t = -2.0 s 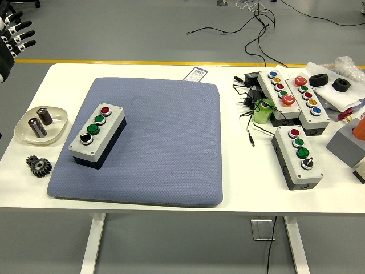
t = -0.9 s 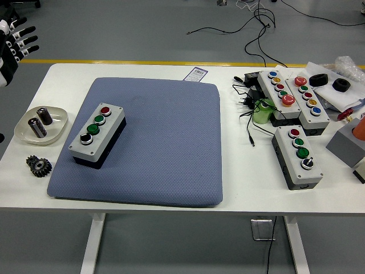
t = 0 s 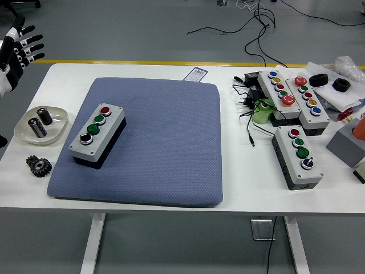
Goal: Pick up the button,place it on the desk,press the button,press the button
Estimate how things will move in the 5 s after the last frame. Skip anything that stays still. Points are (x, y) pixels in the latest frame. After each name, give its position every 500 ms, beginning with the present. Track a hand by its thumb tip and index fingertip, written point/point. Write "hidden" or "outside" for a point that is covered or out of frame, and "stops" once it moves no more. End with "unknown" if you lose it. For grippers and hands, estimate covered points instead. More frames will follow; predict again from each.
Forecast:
five-fingered robot hand: (22, 17)/(34, 27) (26, 21)/(36, 31) (28, 21)/(38, 32) (29, 23)/(39, 34) (30, 25)/(39, 35) (29, 24)/(39, 35) (28, 24)/(37, 34) (27, 23)/(37, 33) (35, 27)/(42, 37) (64, 54)/(54, 55) (93, 100)/(64, 80)

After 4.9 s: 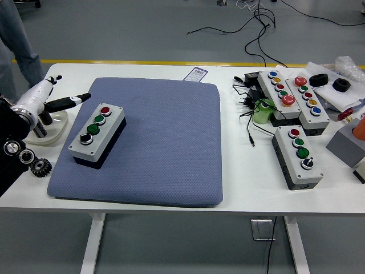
grey push-button control box: (98, 135) (98, 135) (98, 135) (98, 135) (95, 136) (94, 137) (91, 134) (88, 128) (108, 130) (128, 136) (137, 144)
five-fingered robot hand: (90, 95)/(61, 77) (105, 118)/(78, 89) (118, 134)/(95, 102) (119, 139)/(101, 102) (117, 144)/(101, 105) (110, 148)/(98, 106) (106, 147)/(97, 104) (100, 141)/(95, 99) (115, 143)/(119, 103) (131, 151)/(146, 112) (138, 160)/(159, 122)

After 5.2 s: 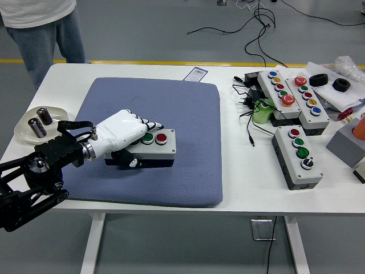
grey push-button control box: (140, 148) (135, 152) stops
five-fingered robot hand: (141, 164)/(163, 127) (140, 169)/(159, 131) (142, 162)/(161, 118) (154, 133)/(156, 88) (154, 118)/(145, 105) (150, 135)/(143, 130) (148, 141)/(141, 136) (147, 144)/(141, 140) (151, 143)/(146, 137) (161, 146)/(155, 139) (161, 154)/(153, 143)

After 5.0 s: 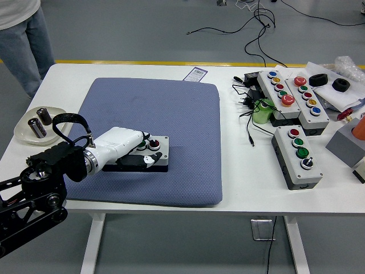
five-fingered robot hand: (161, 154)/(153, 143) (163, 132)/(156, 123) (167, 144)/(164, 101) (155, 98)/(146, 57) (106, 57)/(104, 42) (70, 47)/(80, 51) (68, 49)/(82, 55) (71, 55)/(81, 59) (72, 58)/(81, 62) (70, 56)/(78, 60) (69, 56)/(77, 60)

